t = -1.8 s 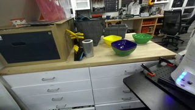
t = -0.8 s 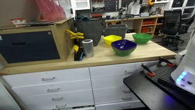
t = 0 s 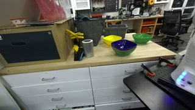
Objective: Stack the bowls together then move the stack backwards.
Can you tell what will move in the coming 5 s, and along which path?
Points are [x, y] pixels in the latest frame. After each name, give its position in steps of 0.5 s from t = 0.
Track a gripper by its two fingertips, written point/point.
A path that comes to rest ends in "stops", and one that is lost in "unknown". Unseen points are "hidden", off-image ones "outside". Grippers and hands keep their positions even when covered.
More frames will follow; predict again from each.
gripper: [141, 15]/[131, 16] [132, 24]/[124, 25] [131, 23]/[123, 24] [134, 21]/[126, 22] [134, 21]/[126, 23] [140, 21]/[132, 23] [142, 25]/[134, 26] [141, 30]/[134, 32] [144, 33]/[136, 35] [145, 36]/[137, 38] [143, 38]/[137, 40]

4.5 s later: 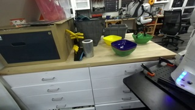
green bowl: [142, 38] [143, 38] [146, 38] [149, 39] [146, 37] [143, 37] [140, 37] [138, 37] [136, 36] [135, 34] [134, 32]
gripper: [145, 36]/[137, 38] [143, 38]/[137, 40] [141, 39]/[140, 39] [141, 37]/[140, 37] [139, 34]/[138, 34] [135, 34]/[135, 34] [132, 36]/[132, 36] [132, 35]/[132, 35] [132, 35]/[132, 35] [131, 33]/[131, 33] [132, 31]/[131, 31]

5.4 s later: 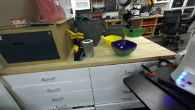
green bowl: [134, 32] [126, 35] [124, 37] [124, 39] [124, 41] [124, 44] [124, 46] stops
gripper: [131, 31]/[131, 32] [125, 35]/[125, 35] [121, 36]/[121, 36] [125, 37]/[125, 37] [123, 43]/[123, 43] [123, 44]/[123, 45] [122, 41]/[121, 45] [121, 35]/[118, 40] [124, 28]/[119, 33] [122, 23]/[117, 28] [119, 20]/[113, 24]

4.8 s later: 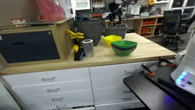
yellow bowl: [112, 40] [112, 40] [112, 40] [112, 40] [112, 40] [112, 40] [112, 40] [113, 40] [114, 40] [115, 36] [116, 32]
gripper: [120, 21]/[114, 25] [118, 19]/[112, 22] [118, 18]/[113, 21] [116, 24]/[113, 27] [114, 30]/[112, 33] [114, 35]/[112, 38] [113, 40]/[112, 43] [114, 43]/[113, 45] [113, 42]/[113, 43] [113, 38]/[113, 38] [113, 33]/[112, 34]

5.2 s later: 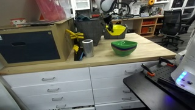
yellow bowl: [116, 30] [117, 30] [121, 32] [126, 32] [128, 37] [125, 42] [124, 46] [124, 46] [124, 46] [124, 45] [123, 44]
gripper: [113, 32]/[112, 33] [114, 32]/[113, 32] [117, 34]/[117, 34] [125, 34]/[125, 35] [126, 40]/[126, 40] [123, 42]/[123, 42] [121, 39]/[122, 42] [118, 37]/[120, 41] [121, 45]/[121, 46] [126, 49]/[126, 49] [131, 46]/[131, 46]

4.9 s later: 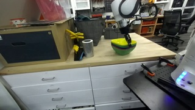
green bowl: [124, 46] [123, 45] [122, 44] [122, 44] [122, 42] [121, 42] stops
yellow bowl: [124, 44] [123, 43] [122, 43] [122, 43] [122, 41] [121, 40] stops
nested blue, pink and green bowls: [123, 47] [122, 46] [122, 46] [122, 46] [121, 44] [121, 43] stops
gripper: [130, 47]/[130, 47] [133, 44]/[133, 44] [130, 47]/[131, 47] [126, 47]/[126, 47] [122, 44]/[122, 44] [119, 42]/[119, 42] [114, 37]/[114, 37] [117, 36]/[117, 36] [121, 38]/[121, 38] [124, 41]/[124, 41] [123, 39]/[123, 39]

